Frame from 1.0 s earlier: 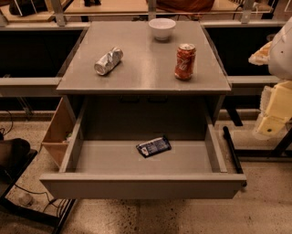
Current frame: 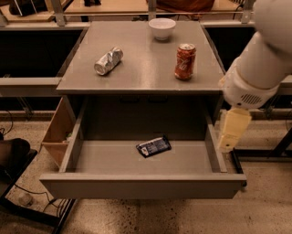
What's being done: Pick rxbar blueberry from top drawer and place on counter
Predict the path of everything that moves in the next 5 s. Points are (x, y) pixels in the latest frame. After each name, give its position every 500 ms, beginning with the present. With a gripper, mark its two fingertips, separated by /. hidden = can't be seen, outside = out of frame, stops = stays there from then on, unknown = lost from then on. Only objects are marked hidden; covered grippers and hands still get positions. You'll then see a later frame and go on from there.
dark blue RXBAR snack bar: (154, 147) (154, 147) (154, 147) (154, 147) (154, 147) (153, 146) (151, 146) (149, 145) (141, 138) (145, 108) (147, 75)
robot gripper with yellow fingers: (224, 150)/(220, 84) (194, 156)/(192, 103) (174, 156)/(172, 112) (163, 160)/(158, 122) (159, 160)/(153, 126) (157, 158)/(151, 129) (155, 155)/(150, 133) (152, 151)/(149, 137) (145, 145)/(141, 132) (150, 116)/(143, 102) (154, 83)/(143, 69)

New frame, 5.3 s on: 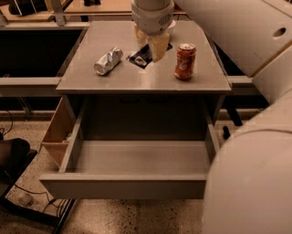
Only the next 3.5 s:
dark blue RXBAR snack bar: (149, 54) (140, 46) (130, 39) (133, 49) (135, 53) (134, 61) (132, 67) (132, 67)
robot gripper with yellow fingers: (156, 61)/(142, 47) (146, 54)/(135, 39) (136, 47)/(128, 32) (138, 56)/(130, 42) (139, 61)/(131, 46) (141, 64)/(130, 46) (148, 70)/(126, 33) (155, 66)/(132, 19)

